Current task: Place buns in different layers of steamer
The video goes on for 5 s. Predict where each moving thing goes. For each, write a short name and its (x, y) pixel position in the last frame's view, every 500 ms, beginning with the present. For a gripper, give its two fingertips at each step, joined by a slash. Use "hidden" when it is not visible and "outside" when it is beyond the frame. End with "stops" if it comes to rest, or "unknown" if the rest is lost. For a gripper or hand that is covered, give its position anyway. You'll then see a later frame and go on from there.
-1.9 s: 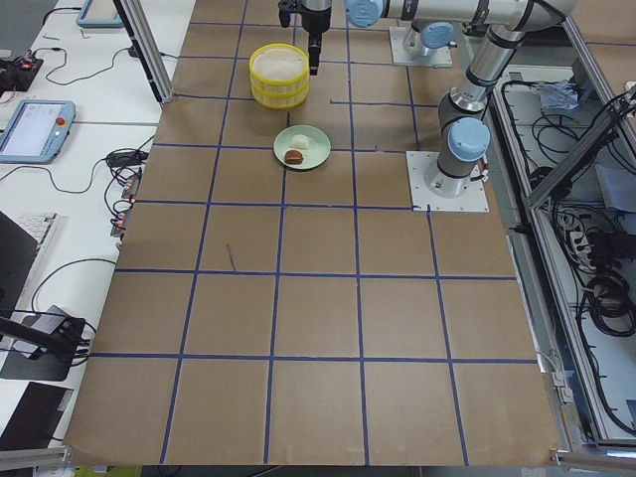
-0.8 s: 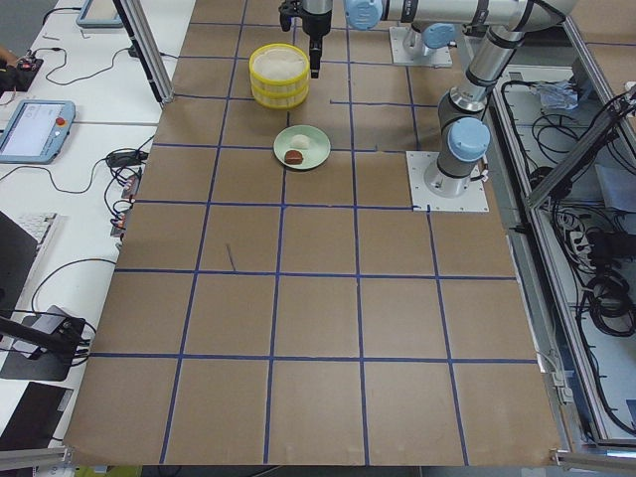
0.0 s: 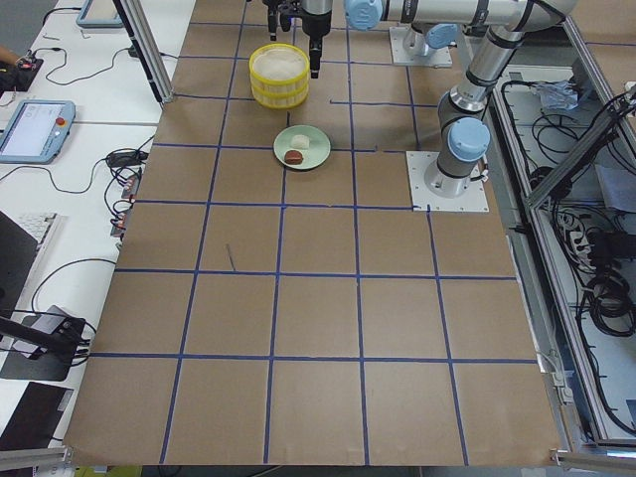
yellow steamer layer: (278, 70) (278, 70) (278, 70) (278, 70) (277, 51) (276, 33) (286, 18) (295, 2) stops
white bun: (300, 142) (300, 142) (300, 142) (300, 142) (300, 142) (300, 142) (300, 142) (300, 142) (300, 142) (298, 139) (289, 127)
robot's left gripper: (315, 80)/(315, 60) (315, 79)/(315, 60) (314, 77)/(314, 58) (312, 78)/(312, 58) (312, 83)/(312, 64) (301, 96)/(301, 77) (292, 119)/(292, 101) (295, 138)/(296, 121) (296, 142)/(297, 125) (297, 146)/(298, 132) (301, 143)/(300, 139)
robot's right gripper: (274, 40)/(275, 28) (276, 59)/(277, 46) (278, 61)/(279, 50) (278, 59)/(279, 54) (278, 52)/(279, 51) (281, 20)/(281, 19) outside outside outside outside outside

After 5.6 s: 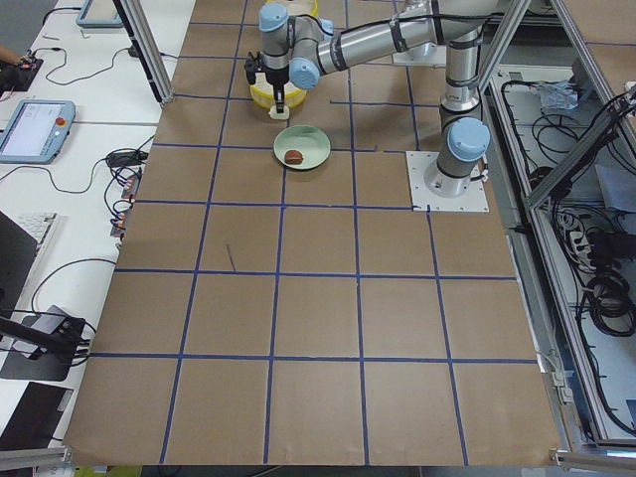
yellow steamer layer: (292, 9) (291, 11) (290, 12) (290, 13) (289, 13) (288, 19) (283, 33) (279, 47) (277, 58) (277, 63) (278, 66)
white bun: (279, 113) (279, 90) (280, 76) (281, 80) (282, 85) (283, 87) hidden hidden hidden hidden hidden
robot's left gripper: (279, 110)/(279, 108) (278, 85)/(277, 83) (277, 72)/(276, 70) (279, 73)/(275, 62) (281, 74)/(274, 54) (273, 92)/(272, 74) (277, 118)/(279, 100) (290, 136)/(292, 119) (292, 144)/(294, 128) (293, 152)/(295, 136) (294, 157)/(296, 143)
robot's right gripper: (290, 2)/(290, 1) (290, 3)/(290, 2) (290, 3)/(290, 2) (290, 3)/(290, 2) (291, 3)/(291, 2) (289, 1)/outside (288, 8)/(288, 7) (289, 28)/(290, 27) (286, 45)/(287, 44) (287, 50)/(288, 49) (287, 52)/(288, 51)

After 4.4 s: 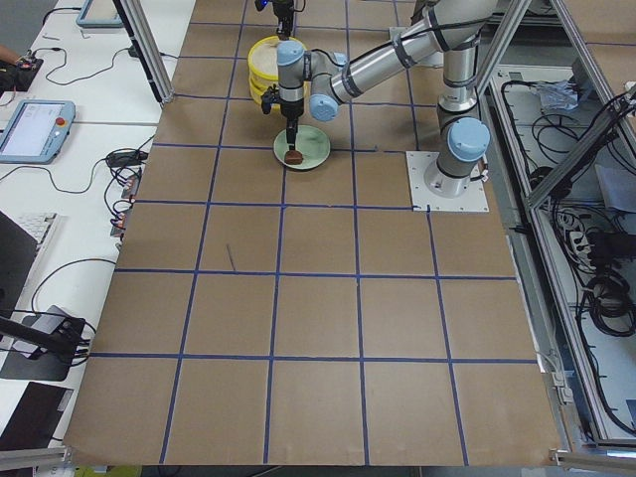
brown bun: (293, 157) (293, 157) (290, 154) (287, 151) (280, 136) (280, 119) (280, 103) (280, 86) (280, 71) (279, 55) (280, 50)
robot's left gripper: (293, 150)/(295, 134) (294, 156)/(296, 141) (296, 158)/(297, 148) (290, 150)/(290, 149) (281, 133)/(281, 132) (275, 112)/(275, 111) (278, 99)/(277, 98) (281, 88)/(281, 87) (280, 67)/(279, 66) (279, 51)/(278, 49) (286, 55)/(276, 39)
robot's right gripper: (287, 49)/(287, 47) (288, 52)/(289, 51) (285, 52)/(286, 51) (286, 54)/(286, 52) (287, 55)/(287, 54) (285, 55)/(286, 54) (285, 56)/(286, 54) (284, 56)/(286, 52) (275, 25)/(281, 12) outside outside

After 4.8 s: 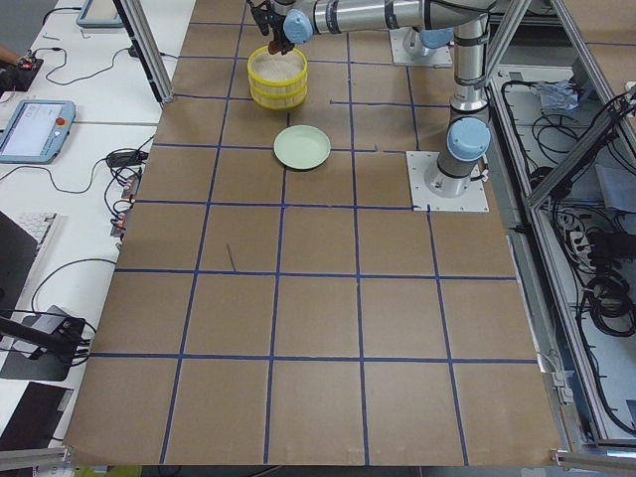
brown bun: (279, 47) (282, 54) (284, 61) (286, 67) stops
robot's left gripper: (283, 55)/(276, 44) (287, 55)/(275, 34) (279, 55)/(274, 32) (270, 72)/(272, 49) (299, 84)/(300, 62) (313, 80)/(313, 59) (313, 78)/(313, 57) (317, 80)/(317, 59) (316, 81)/(315, 62) (315, 81)/(315, 62) (311, 80)/(311, 61)

